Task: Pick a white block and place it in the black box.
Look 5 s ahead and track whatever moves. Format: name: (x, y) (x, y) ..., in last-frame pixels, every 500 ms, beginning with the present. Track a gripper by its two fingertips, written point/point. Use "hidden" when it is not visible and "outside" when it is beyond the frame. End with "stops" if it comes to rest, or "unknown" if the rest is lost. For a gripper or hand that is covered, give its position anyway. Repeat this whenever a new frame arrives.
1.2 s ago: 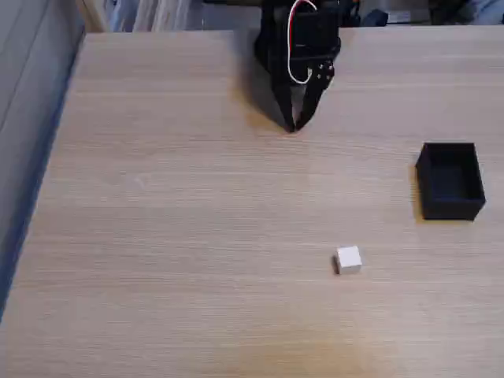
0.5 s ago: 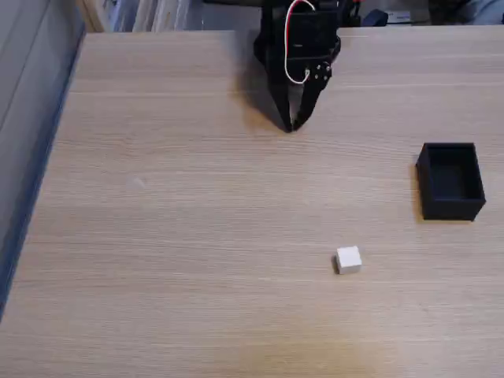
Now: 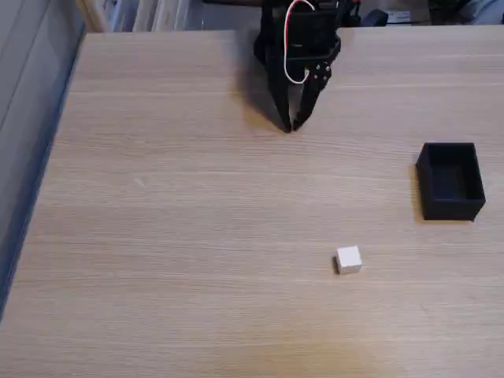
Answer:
gripper: (293, 129)/(293, 129) (293, 129)/(293, 129) (293, 119)/(293, 119) (307, 119)/(320, 118) (310, 158)/(355, 157) (316, 201)/(363, 203) (329, 235)/(376, 237) (333, 255)/(380, 258) (331, 258)/(364, 260) (341, 260)/(370, 261) (343, 269)/(361, 270)

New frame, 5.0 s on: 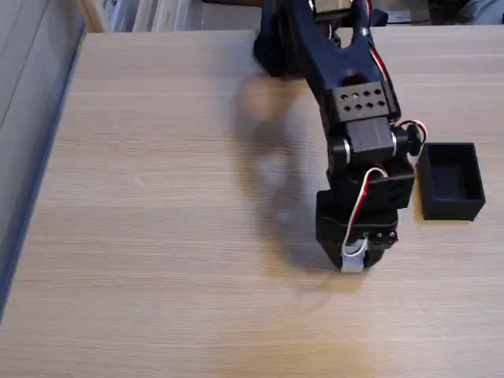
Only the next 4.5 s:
white block: (353, 259) (350, 247) (394, 194) (438, 141) (469, 134) (470, 161) (452, 180) stops
gripper: (343, 269)/(361, 270) (341, 252)/(357, 252) (381, 133)/(396, 129) (432, 121)/(445, 115) (460, 148)/(474, 142) (463, 167)/(492, 158) (380, 146)/(380, 146) (299, 129)/(299, 129) stops

